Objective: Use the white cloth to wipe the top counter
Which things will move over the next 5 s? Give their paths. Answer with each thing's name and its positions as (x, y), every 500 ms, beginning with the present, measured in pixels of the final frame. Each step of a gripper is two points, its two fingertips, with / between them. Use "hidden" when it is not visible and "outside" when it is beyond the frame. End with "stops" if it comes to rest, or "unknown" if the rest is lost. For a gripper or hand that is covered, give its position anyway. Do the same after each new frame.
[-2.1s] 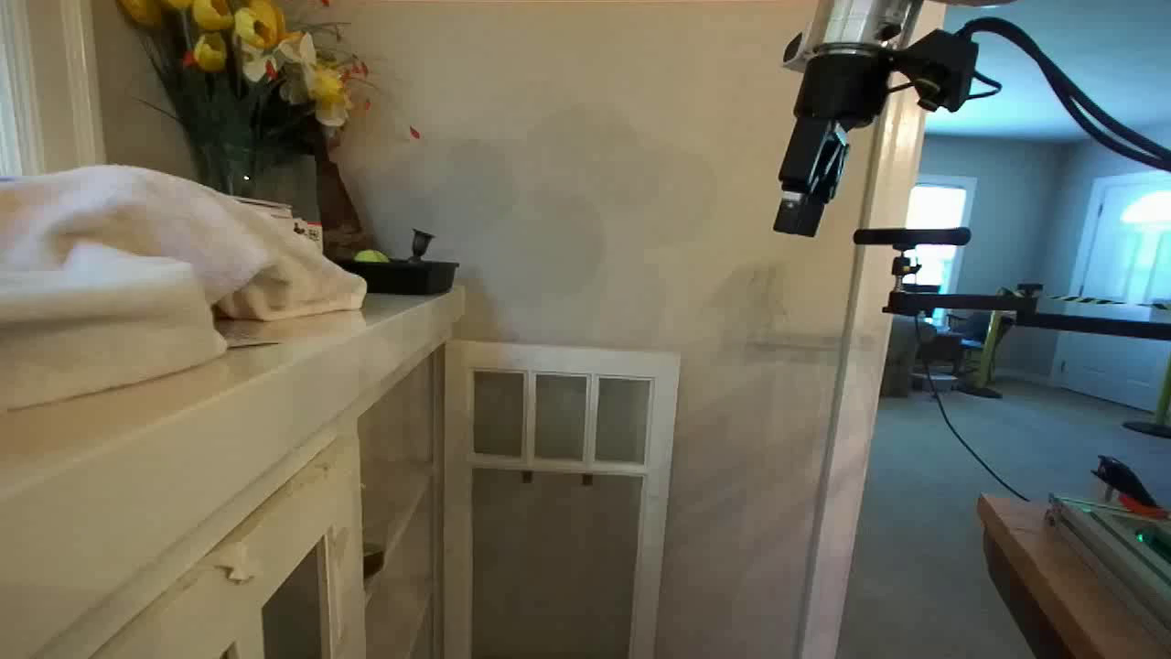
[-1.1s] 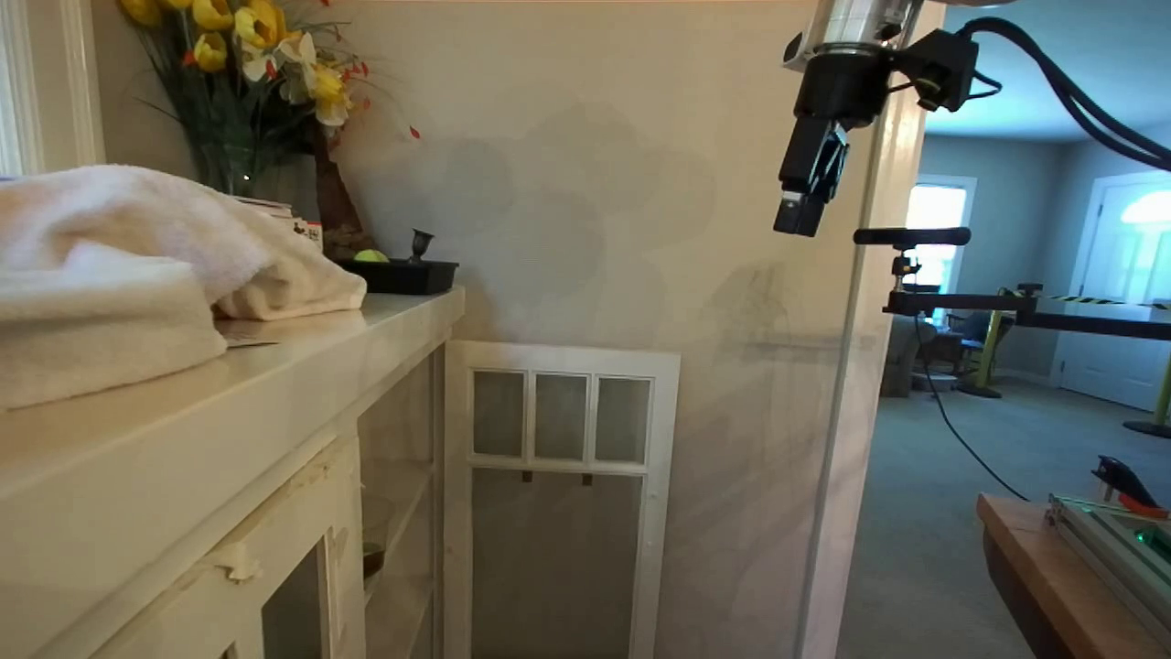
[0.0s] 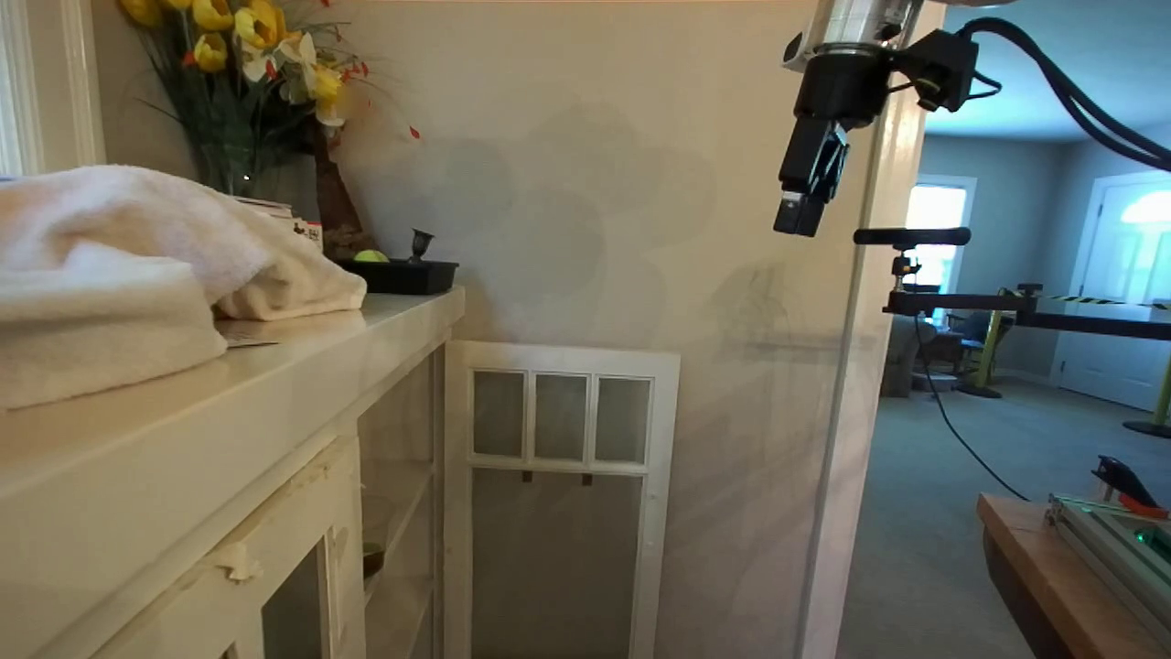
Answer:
gripper: (802, 235)/(783, 233) (802, 235)/(783, 233) (799, 234)/(781, 232) (737, 209)/(725, 205) (653, 181)/(643, 170) (577, 132)/(555, 94) (579, 135)/(557, 99) (522, 121)/(489, 91) (422, 115)/(369, 84) (359, 91)/(289, 54) (299, 128)/(212, 93)

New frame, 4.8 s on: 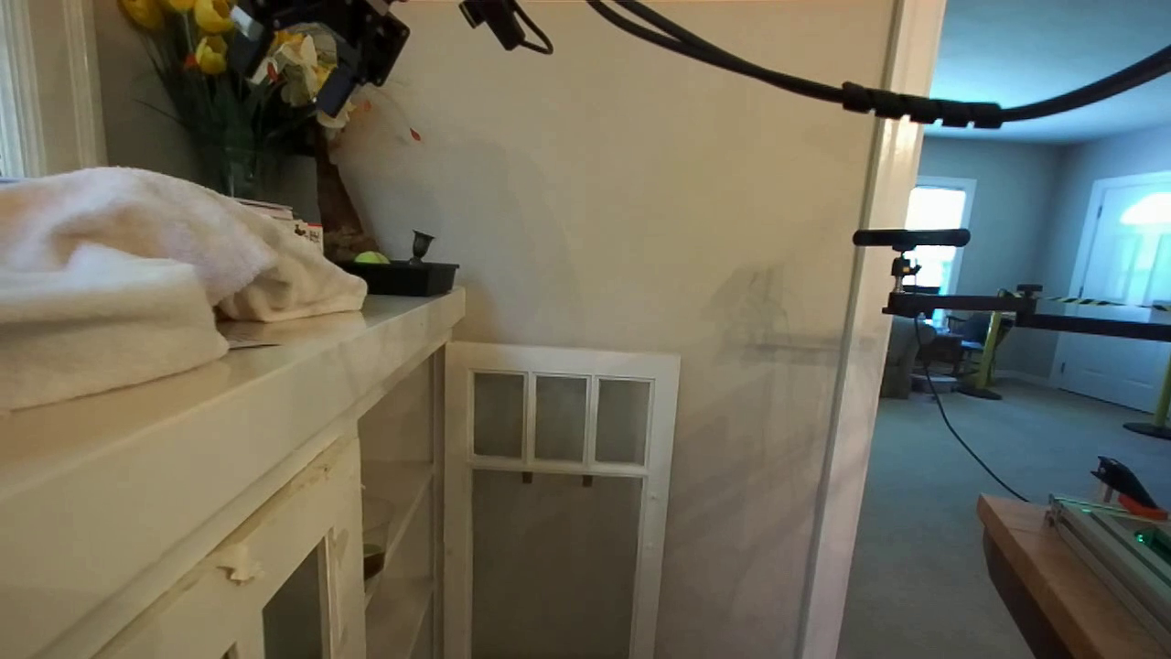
white cloth: (146, 278) (146, 278) (144, 279) (142, 280) (140, 279) (139, 277) (182, 279) (229, 281) (217, 298) (192, 317) (234, 306)
gripper: (323, 106)/(242, 69) (267, 154)/(173, 123) (238, 194)/(140, 171) (213, 217)/(140, 204) (165, 205)/(143, 201) (172, 191)/(157, 188) (259, 139)/(247, 135) (340, 168)/(330, 164) (366, 260)/(357, 258) (313, 318)/(304, 318) (353, 307)/(345, 308)

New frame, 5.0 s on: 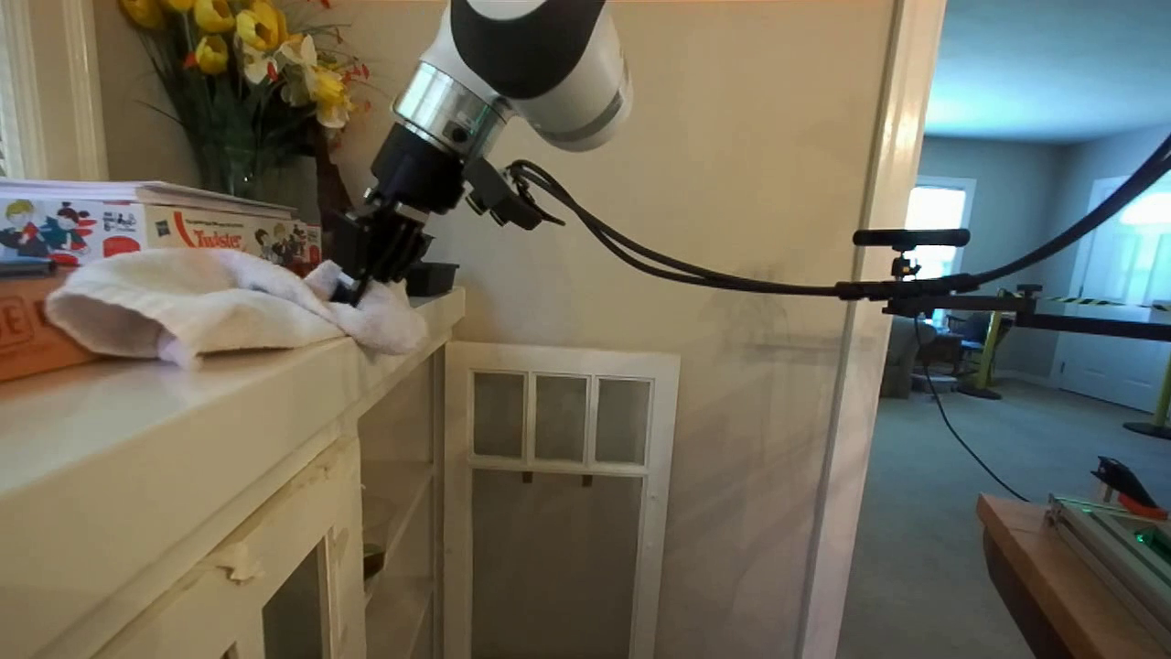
white cloth: (234, 306) (336, 295) (267, 298) (301, 295) (334, 292) (314, 297) (239, 307) (276, 304) (293, 302) stops
gripper: (353, 307)/(345, 308) (418, 296)/(412, 297) (335, 307)/(328, 308) (272, 324)/(264, 326) (402, 294)/(397, 295) (392, 305)/(386, 306) (295, 325)/(288, 327) (358, 310)/(352, 311) (380, 305)/(375, 306) (306, 320)/(299, 321) (370, 261)/(363, 261)

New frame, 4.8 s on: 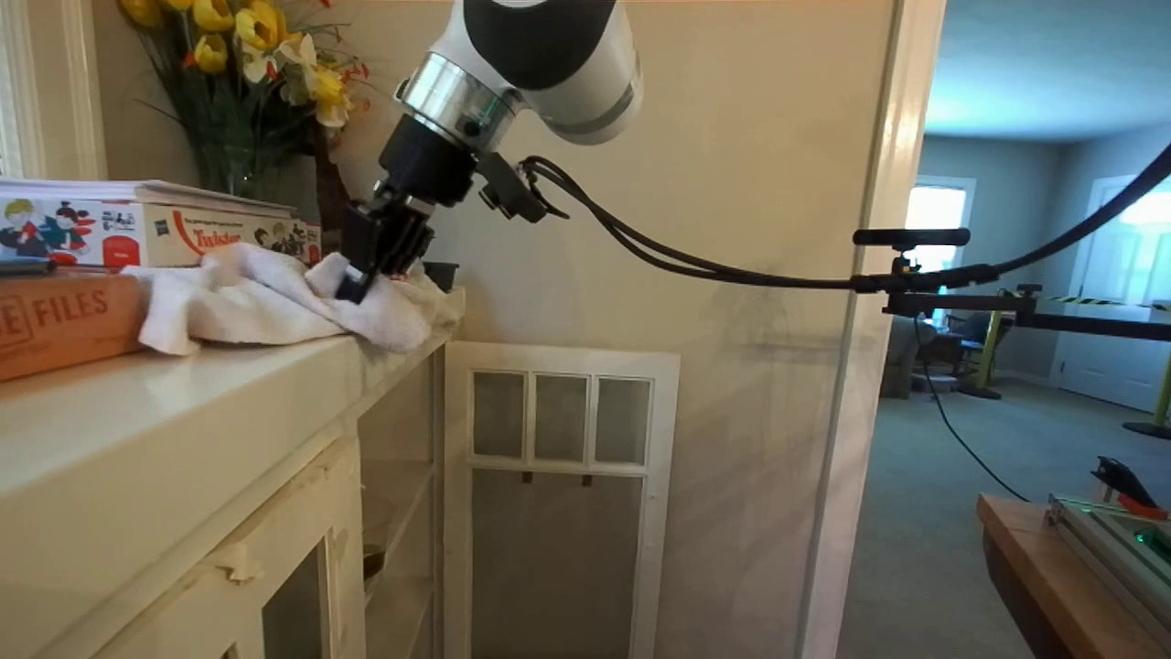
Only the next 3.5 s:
white cloth: (285, 304) hidden hidden hidden (25, 142) (50, 137) (125, 256) (143, 302)
gripper: (354, 301)/(347, 302) (323, 160)/(316, 159) outside outside outside outside (380, 15)/outside (500, 147)/(455, 130)

